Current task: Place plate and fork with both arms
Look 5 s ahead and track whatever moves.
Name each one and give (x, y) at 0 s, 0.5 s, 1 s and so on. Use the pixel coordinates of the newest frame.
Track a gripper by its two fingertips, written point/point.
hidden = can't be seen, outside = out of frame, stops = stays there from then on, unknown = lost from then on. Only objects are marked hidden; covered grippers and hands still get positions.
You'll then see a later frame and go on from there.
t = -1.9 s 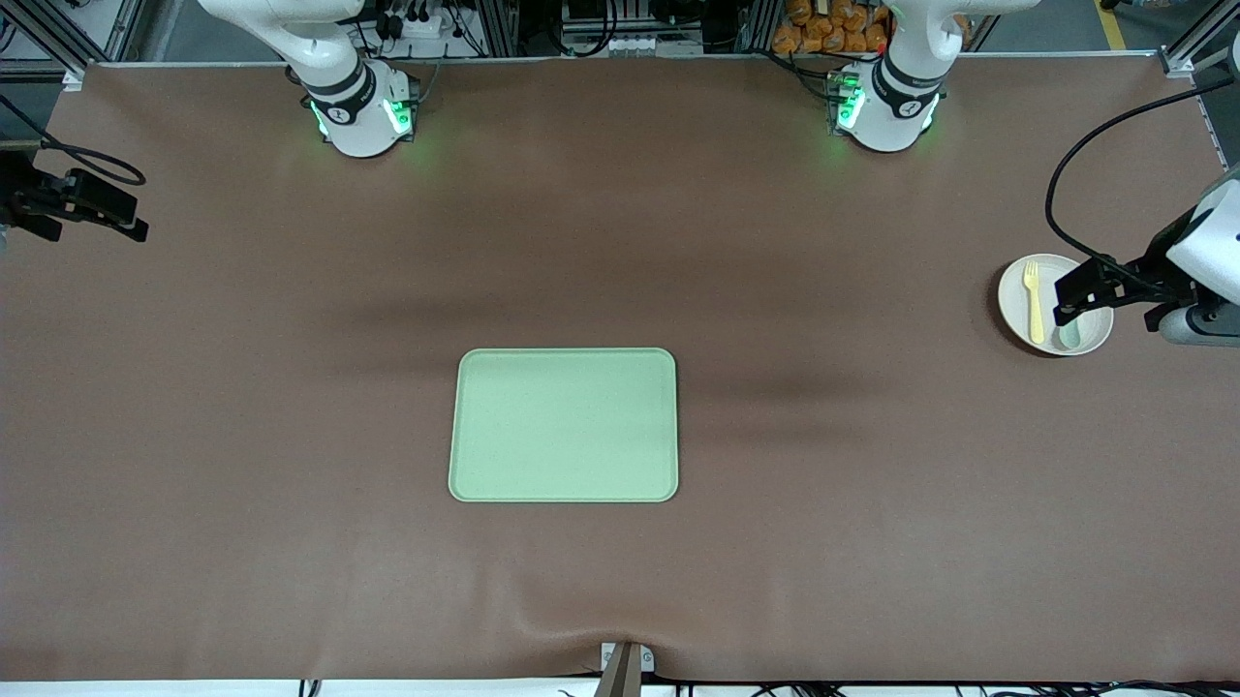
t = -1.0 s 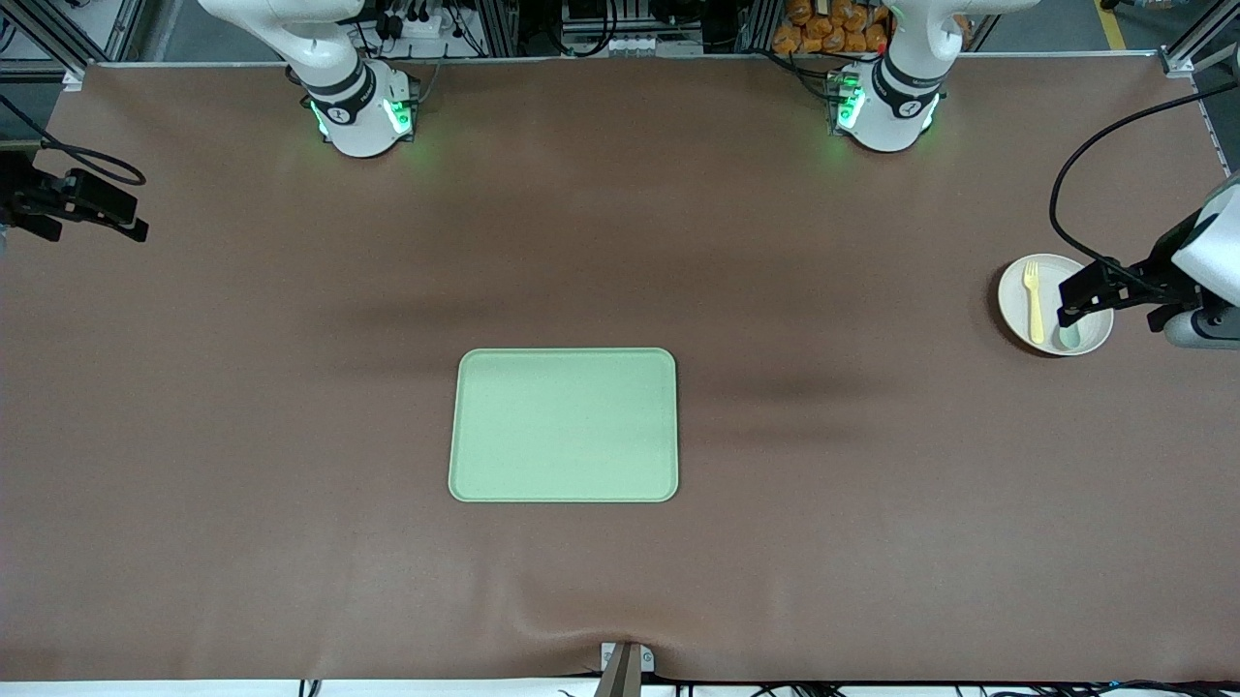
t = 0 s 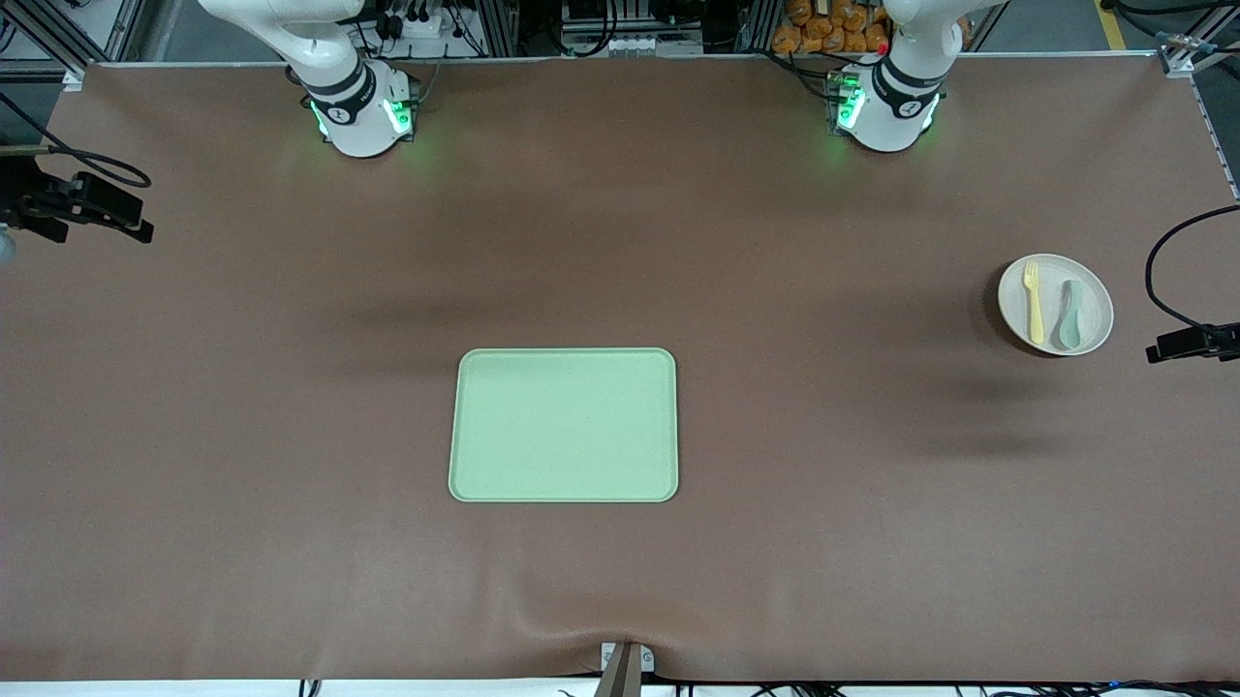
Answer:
round beige plate: (1056, 304) (1056, 304) (1056, 304) (1056, 304) (1056, 304) (1057, 305) (1057, 308) (1054, 317) (1046, 335) (1007, 365) (928, 395)
yellow fork: (1035, 302) (1035, 302) (1035, 302) (1035, 302) (1035, 302) (1035, 302) (1037, 304) (1034, 314) (1024, 331) (986, 361) (908, 392)
pale green spoon: (1071, 316) (1071, 316) (1071, 316) (1071, 316) (1071, 316) (1072, 316) (1073, 319) (1072, 327) (1065, 346) (1027, 376) (949, 406)
robot's left gripper: (1152, 357)/(1218, 354) (1150, 342)/(1202, 342) (1119, 337)/(1167, 338) (1116, 321)/(1151, 323) (1104, 315)/(1135, 317) (1099, 314)/(1117, 316) (1103, 313)/(1107, 314) (1098, 316)/(1100, 317) (1107, 337)/(1109, 338) (1066, 371)/(1068, 372) (987, 407)/(989, 407)

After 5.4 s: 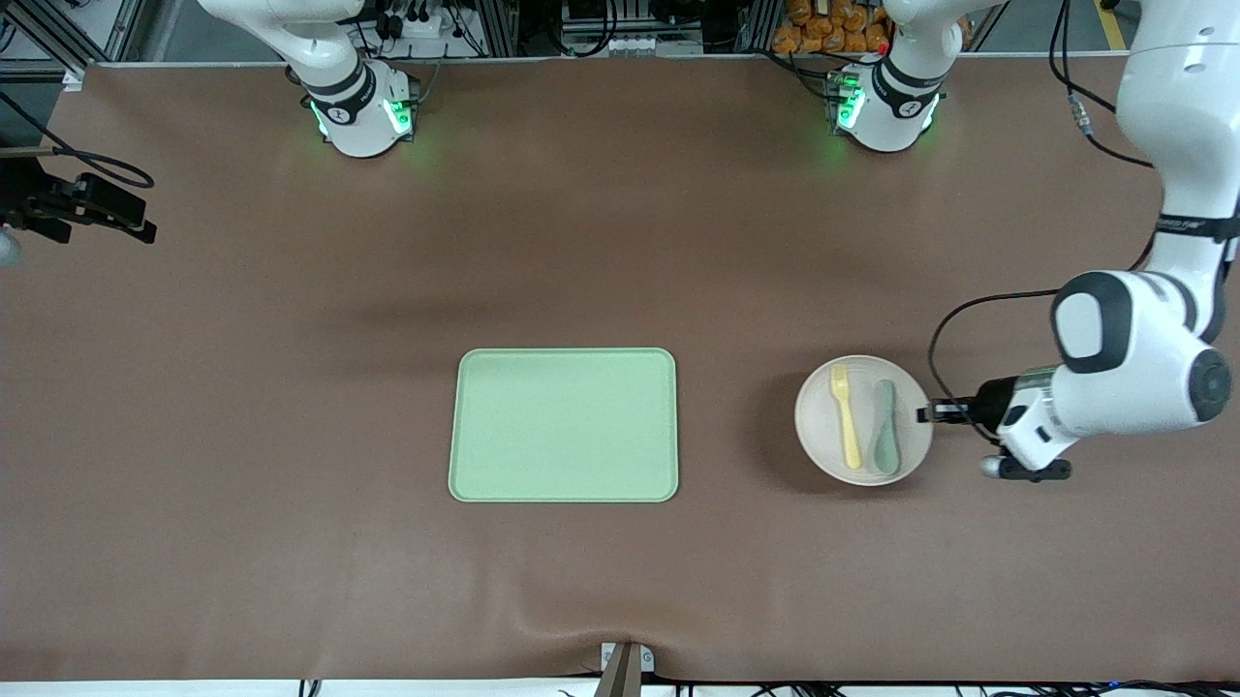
round beige plate: (864, 420) (752, 426) (665, 422) (584, 417) (560, 407) stops
yellow fork: (845, 416) (736, 423) (651, 420) (570, 417) (549, 405) stops
pale green spoon: (885, 430) (775, 433) (688, 427) (607, 421) (582, 411) stops
robot's left gripper: (916, 416)/(918, 416) (806, 416)/(809, 416) (711, 412)/(714, 412) (635, 401)/(637, 400) (609, 393)/(612, 393) (615, 399)/(622, 399) (605, 417)/(647, 415) (648, 441)/(701, 436) (759, 476)/(817, 468) (867, 493)/(929, 490) (928, 450)/(995, 449)
robot's right gripper: (72, 236)/(151, 235) (72, 236)/(151, 235) (72, 236)/(151, 236) (73, 236)/(152, 236) (99, 247)/(178, 244) (159, 289)/(235, 281) (247, 341)/(315, 328) (356, 388)/(417, 370) (449, 420)/(503, 398) (485, 423)/(536, 404) (514, 411)/(565, 396)

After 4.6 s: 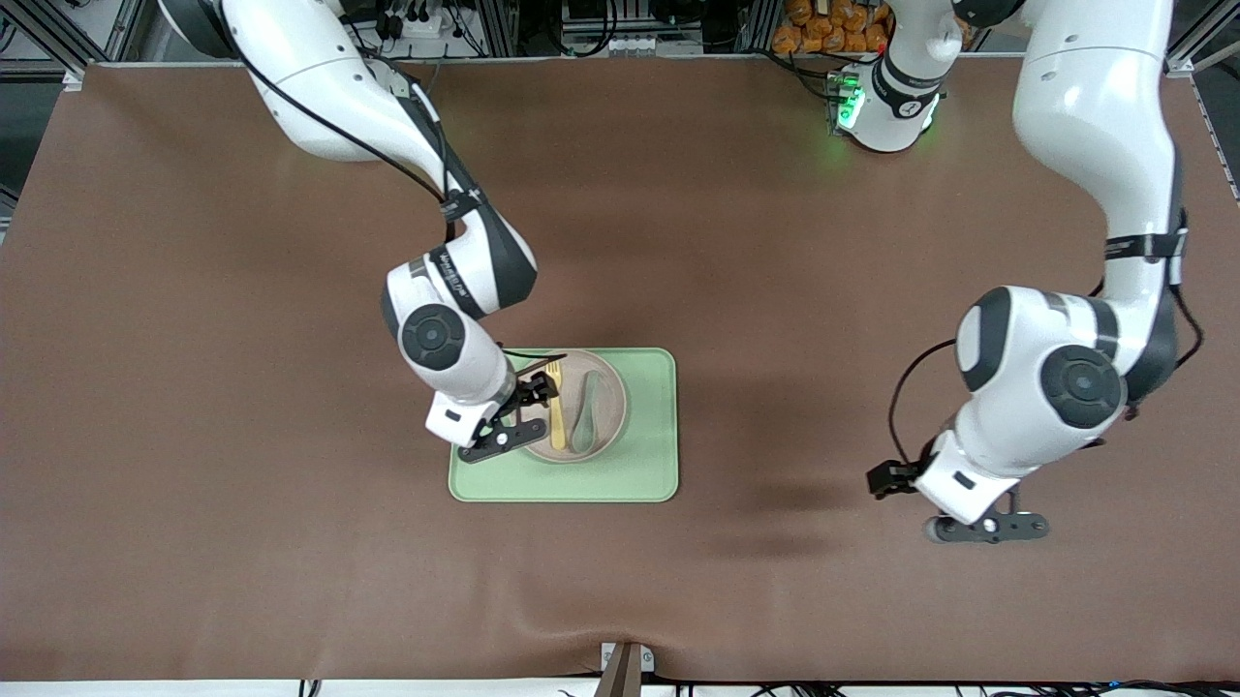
yellow fork: (556, 403) (556, 403) (556, 403) (557, 403) (558, 404) (548, 409) (533, 415) (491, 415) stops
robot's left gripper: (879, 493)/(941, 490) (929, 440)/(997, 439) (962, 364)/(1039, 362) (978, 271)/(1059, 267) (987, 260)/(1066, 254) (1012, 281)/(1090, 274) (1022, 282)/(1100, 274) (1027, 281)/(1107, 274) (1044, 284)/(1124, 279) stops
robot's right gripper: (491, 422)/(543, 403) (515, 411)/(565, 396) (529, 404)/(556, 397) (535, 404)/(565, 396) (542, 405)/(560, 400) (547, 406)/(555, 404) (539, 412)/(547, 412) (481, 417)/(489, 418) (477, 414)/(485, 415) (478, 415)/(486, 415) (465, 413)/(500, 415)

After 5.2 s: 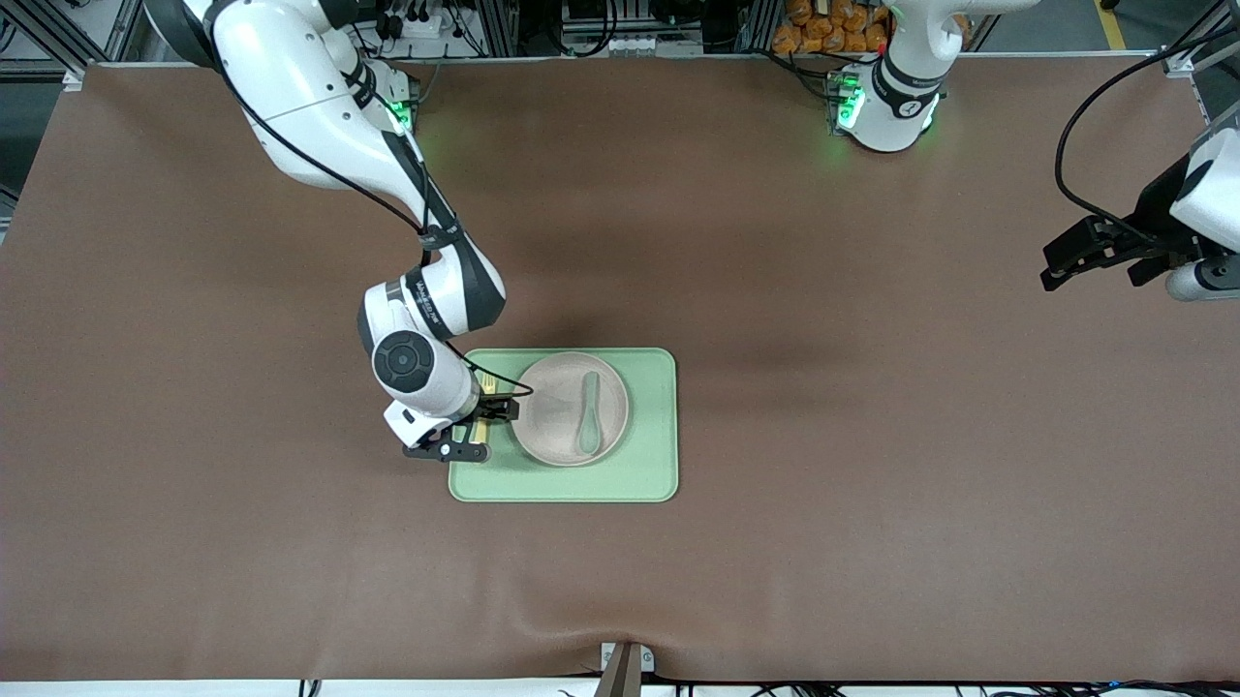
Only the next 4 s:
robot's right gripper: (456, 414)/(504, 417) (379, 421)/(434, 421) (293, 401)/(353, 399) (165, 322)/(233, 316) (77, 253)/(161, 245) (39, 232)/(127, 227) stops

